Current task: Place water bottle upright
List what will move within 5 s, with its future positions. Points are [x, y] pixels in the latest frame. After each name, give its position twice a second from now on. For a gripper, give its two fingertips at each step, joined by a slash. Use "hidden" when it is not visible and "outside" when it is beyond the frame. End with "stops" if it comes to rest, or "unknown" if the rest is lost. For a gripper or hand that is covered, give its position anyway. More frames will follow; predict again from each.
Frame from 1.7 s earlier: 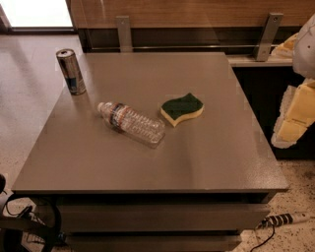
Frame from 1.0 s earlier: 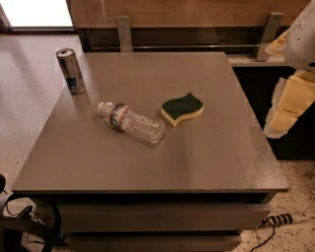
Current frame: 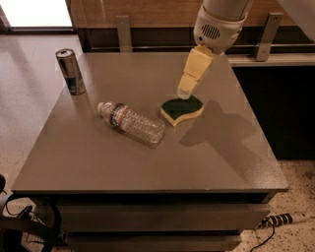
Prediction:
clear plastic water bottle: [132, 123] [132, 123] [132, 123] [132, 123] [132, 123] [132, 123] [132, 123] [131, 124] [129, 124] [128, 123] [126, 118]
robot gripper with yellow fingers: [184, 95]/[205, 46] [165, 99]/[188, 52] [147, 102]/[172, 58] [129, 107]/[156, 67] [118, 120]/[145, 81] [107, 134]/[136, 94] [104, 139]/[131, 103] [109, 137]/[126, 111] [113, 133]/[123, 114] [112, 132]/[121, 112] [110, 128]/[119, 108]

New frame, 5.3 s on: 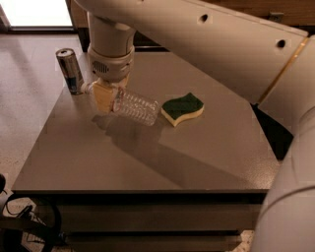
clear plastic water bottle: [122, 102] [119, 85] [119, 76] [117, 78] [114, 80] [109, 82] [98, 86] [95, 91] [101, 100] [105, 106] [106, 107]
robot gripper with yellow fingers: [104, 111]/[114, 91] [101, 92]/[110, 73] [99, 80]/[108, 64] [97, 81]/[106, 64] [93, 81]/[102, 64] [89, 83]/[99, 67] [79, 88]/[92, 70] [77, 93]/[91, 75] [84, 102]/[98, 84] [88, 108]/[103, 89] [89, 108]/[104, 90]

